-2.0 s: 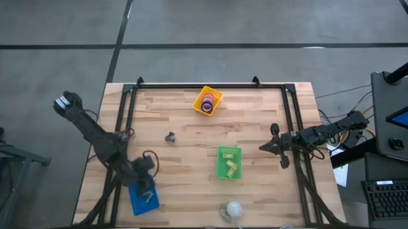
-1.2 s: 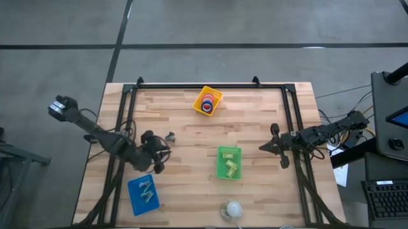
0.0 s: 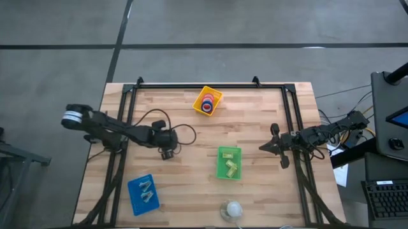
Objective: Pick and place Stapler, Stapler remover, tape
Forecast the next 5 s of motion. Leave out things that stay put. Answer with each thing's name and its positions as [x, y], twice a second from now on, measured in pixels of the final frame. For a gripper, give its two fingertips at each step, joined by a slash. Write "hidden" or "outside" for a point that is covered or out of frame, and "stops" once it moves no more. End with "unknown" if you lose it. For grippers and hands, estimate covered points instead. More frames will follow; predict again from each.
dark stapler remover: hidden hidden hidden [178, 148] hidden hidden hidden hidden [147, 189] stops
robot's left gripper: [172, 138]/[173, 142] [176, 138]/[176, 140] [178, 140]/[179, 142] [178, 148]/[178, 148] [161, 184]/[161, 184] [146, 192]/[146, 192] [147, 188]/[147, 188] [151, 182]/[152, 185] [177, 162]/[177, 164] [186, 134]/[186, 134] [177, 135]/[177, 135]

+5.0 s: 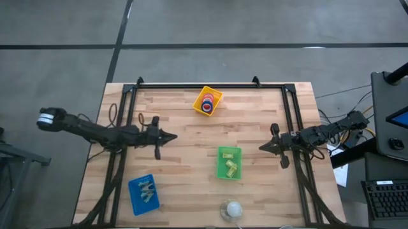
robot's left gripper: [177, 135]/[177, 135] [168, 136]/[168, 136] [163, 137]/[163, 137] stops

